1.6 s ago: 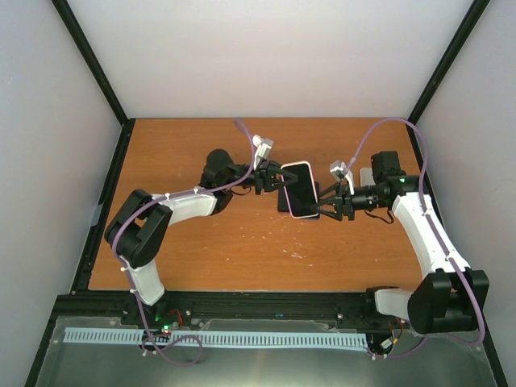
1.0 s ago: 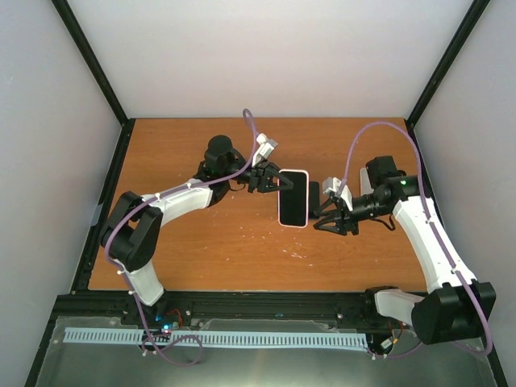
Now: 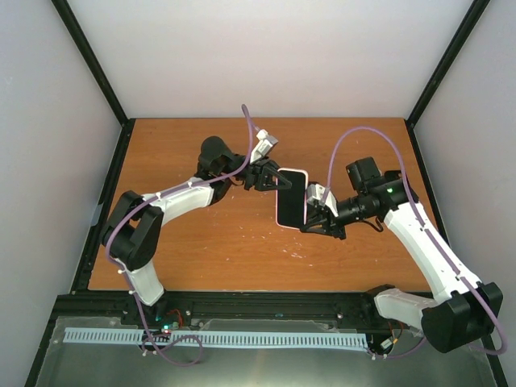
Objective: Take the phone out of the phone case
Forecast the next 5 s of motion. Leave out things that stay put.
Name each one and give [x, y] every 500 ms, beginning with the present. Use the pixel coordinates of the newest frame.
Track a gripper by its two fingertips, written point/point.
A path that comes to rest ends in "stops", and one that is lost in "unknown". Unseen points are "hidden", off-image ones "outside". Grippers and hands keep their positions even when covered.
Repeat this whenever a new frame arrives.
black phone: [291, 198] [292, 195] [293, 192] [293, 188] [293, 184] [293, 179] [293, 176] [295, 175] [297, 173] [300, 181] [311, 188]
pink phone case: [291, 198] [292, 195] [293, 192] [293, 188] [293, 184] [293, 179] [293, 176] [295, 175] [297, 173] [300, 181] [312, 188]
robot's left gripper: [292, 184]/[291, 185] [294, 185]/[292, 186] [296, 185]/[295, 186] [299, 177]/[298, 177] [299, 170]/[299, 171] [297, 168]/[296, 169] [297, 165]/[296, 166] [299, 164]/[298, 165] [299, 161]/[298, 162] [285, 168]/[286, 167] [282, 173]/[295, 178]
robot's right gripper: [301, 229]/[301, 225] [300, 229]/[300, 224] [300, 227]/[300, 223] [300, 214]/[301, 210] [303, 200]/[305, 196] [299, 189]/[302, 187] [297, 185]/[298, 185] [298, 184]/[301, 182] [300, 182]/[300, 181] [307, 186]/[308, 185] [317, 193]/[318, 193]

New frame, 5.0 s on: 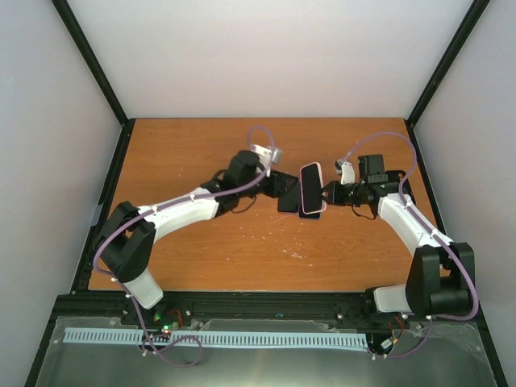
black phone: [312, 189] [320, 192] [326, 195] [325, 192] [324, 190] [323, 188] [321, 182] [318, 176] [312, 173] [298, 177] [282, 184]
pink phone case: [313, 189] [321, 192] [328, 195] [327, 192] [326, 190] [325, 188] [326, 186] [327, 183] [332, 182] [345, 187] [347, 190]
robot's left gripper: [283, 176]/[297, 180] [308, 195]/[321, 208] [324, 205]/[334, 219] [322, 201]/[331, 213] [321, 196]/[329, 208] [323, 198]/[326, 202] [324, 195]/[326, 196] [313, 186]/[315, 187] [309, 175]/[310, 176] [296, 178]/[297, 179] [277, 192]/[279, 193]
robot's right gripper: [318, 193]/[319, 194] [329, 200]/[330, 201] [332, 205]/[334, 205] [331, 203]/[332, 204] [330, 199]/[331, 200] [327, 196]/[328, 196] [330, 193]/[331, 193] [334, 191]/[335, 191] [335, 186]/[336, 186] [353, 191]/[354, 192] [351, 194]/[352, 194]

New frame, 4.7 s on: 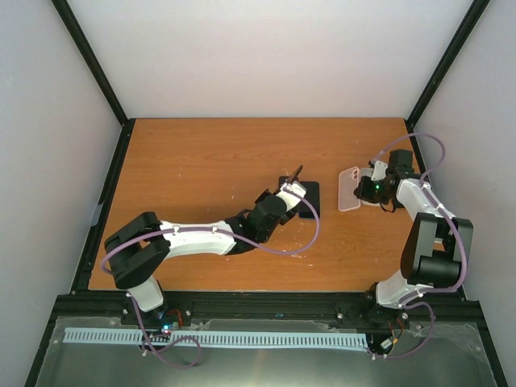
black phone: [288, 181] [278, 186] [268, 191] [261, 195] stops
robot's left gripper: [287, 187]/[288, 188] [268, 194]/[269, 196] [267, 198]/[268, 199] [266, 204]/[267, 205] [266, 210]/[268, 213] [266, 207]/[271, 215] [269, 207]/[275, 217] [269, 204]/[279, 220] [265, 177]/[286, 195] [206, 136]/[236, 141] [193, 139]/[224, 143]
robot's right gripper: [355, 193]/[356, 193] [347, 196]/[349, 196] [344, 190]/[357, 194] [344, 189]/[357, 192] [343, 188]/[356, 192] [344, 188]/[356, 192] [347, 188]/[358, 193] [346, 189]/[357, 193] [348, 186]/[360, 189] [369, 148]/[399, 144] [364, 158]/[390, 160]

